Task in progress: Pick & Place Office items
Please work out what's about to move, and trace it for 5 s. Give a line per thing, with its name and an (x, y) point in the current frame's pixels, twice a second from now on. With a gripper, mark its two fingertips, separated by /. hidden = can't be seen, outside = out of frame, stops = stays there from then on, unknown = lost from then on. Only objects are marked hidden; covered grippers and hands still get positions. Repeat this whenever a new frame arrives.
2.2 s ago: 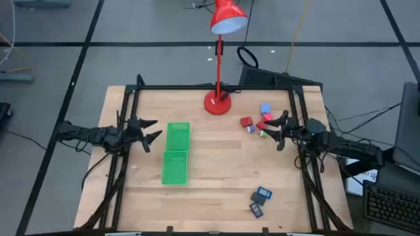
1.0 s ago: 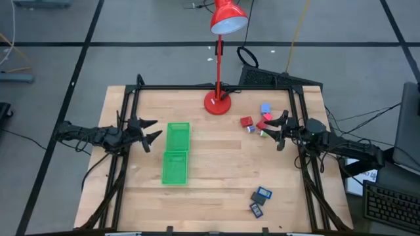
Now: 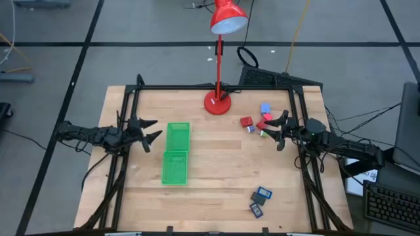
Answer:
robot's right gripper: (261, 132)/(262, 126) (261, 132)/(262, 126) (261, 132)/(262, 126) (261, 132)/(262, 126) (261, 131)/(262, 125) (264, 126)/(264, 120) (259, 117)/(268, 111) (257, 109)/(268, 107) (260, 110)/(271, 108) (259, 112)/(268, 109) (258, 109)/(266, 105)

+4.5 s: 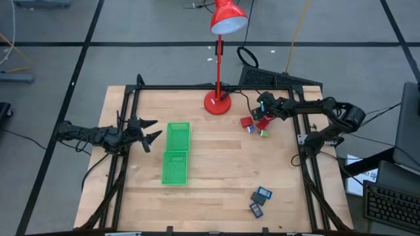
light blue block: (265, 108) (261, 105) (257, 102) (239, 118) (234, 125) (230, 128) (226, 130) (228, 135) stops
robot's left gripper: (157, 121)/(162, 131) (157, 121)/(162, 131) (157, 121)/(162, 130) (156, 117)/(160, 125) (165, 126)/(168, 135) (173, 123)/(176, 135) (198, 122)/(200, 135) (222, 125)/(224, 140) (228, 131)/(228, 146) (231, 130)/(232, 144) (233, 129)/(234, 140)
robot's right gripper: (259, 112)/(268, 109) (258, 109)/(266, 105) (250, 107)/(256, 102) (236, 128)/(238, 120) (233, 131)/(233, 122) (225, 132)/(225, 122) (225, 137)/(224, 127) (226, 142)/(225, 131) stops

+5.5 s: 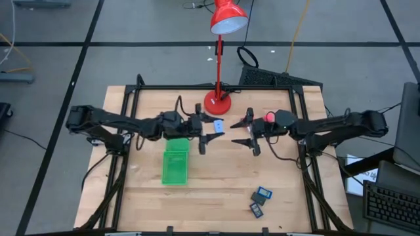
light blue block: (219, 127) (195, 124) (179, 127) (175, 129) (177, 130) stops
robot's left gripper: (222, 120)/(223, 131) (194, 117)/(198, 127) (179, 125)/(184, 131) (175, 126)/(180, 131) (174, 125)/(181, 132) (173, 120)/(179, 127) (166, 113)/(171, 121) (167, 111)/(173, 121) (163, 102)/(170, 110) (166, 106)/(172, 115) (167, 108)/(173, 116)
robot's right gripper: (232, 139)/(230, 127) (243, 129)/(245, 117) (245, 121)/(249, 110) (245, 120)/(249, 109) (245, 120)/(249, 109) (249, 119)/(253, 108) (257, 119)/(263, 110) (265, 112)/(273, 105) (266, 114)/(273, 107) (267, 120)/(274, 114) (266, 126)/(273, 121)

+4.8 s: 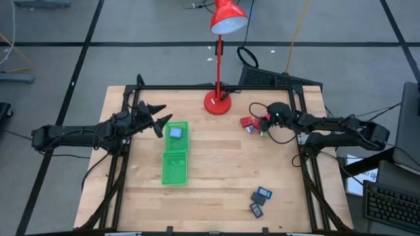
robot's right gripper: (265, 124)/(272, 119) (264, 124)/(270, 119) (269, 121)/(276, 115) (268, 121)/(274, 116) (268, 120)/(274, 115) (265, 119)/(273, 113) (267, 121)/(276, 115) (264, 123)/(271, 117) (266, 121)/(269, 118) (263, 115)/(269, 110) (263, 111)/(270, 106)

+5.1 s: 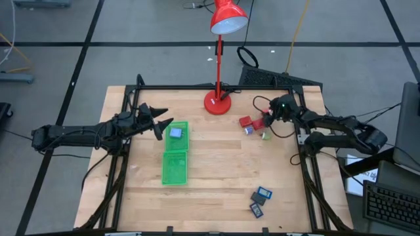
pink round stamp: (266, 113) (266, 118) (265, 120) (262, 123) (258, 128) (257, 130) (257, 133) (256, 133) (253, 123) (244, 123) (239, 130)
red block: (259, 124) (257, 125) (256, 126) (253, 129) (249, 133) (248, 134) stops
small purple stamp: (249, 130) (248, 132) (246, 132) (243, 135) (238, 137) (237, 138) (236, 138) stops
robot's left gripper: (168, 109)/(173, 118) (168, 109)/(173, 118) (168, 110)/(173, 118) (168, 110)/(173, 118) (168, 110)/(173, 118) (168, 110)/(173, 118) (168, 110)/(173, 118) (168, 110)/(173, 118) (168, 110)/(173, 118) (176, 112)/(180, 122) (193, 122)/(194, 135)
robot's right gripper: (261, 113)/(268, 108) (261, 118)/(266, 113) (260, 122)/(266, 118) (255, 130)/(259, 126) (254, 133)/(255, 125) (256, 133)/(258, 125) (256, 137)/(258, 128) (256, 136)/(257, 130) (252, 125)/(253, 119) (244, 126)/(245, 119) (240, 135)/(239, 128)

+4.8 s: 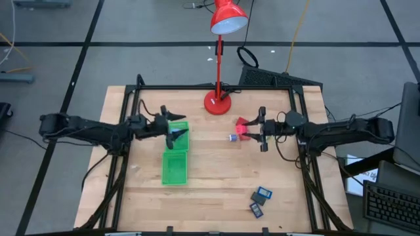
pink round stamp: (241, 129) (237, 131) (234, 134) (229, 135) (225, 137) (225, 137) (225, 136) (213, 129) (192, 123) (176, 127) (172, 134)
robot's left gripper: (187, 118)/(190, 130) (205, 124)/(206, 137) (224, 125)/(225, 139) (228, 128)/(229, 142) (228, 130)/(228, 143) (228, 130)/(228, 142) (228, 132)/(228, 140) (220, 126)/(221, 134) (191, 116)/(194, 123) (174, 123)/(176, 128) (174, 133)/(177, 139)
robot's right gripper: (242, 133)/(241, 126) (238, 134)/(238, 127) (237, 135)/(237, 127) (230, 139)/(229, 131) (227, 140)/(226, 132) (227, 141)/(226, 134) (227, 140)/(226, 133) (229, 137)/(229, 126) (238, 127)/(239, 118) (240, 123)/(241, 114) (240, 123)/(241, 114)

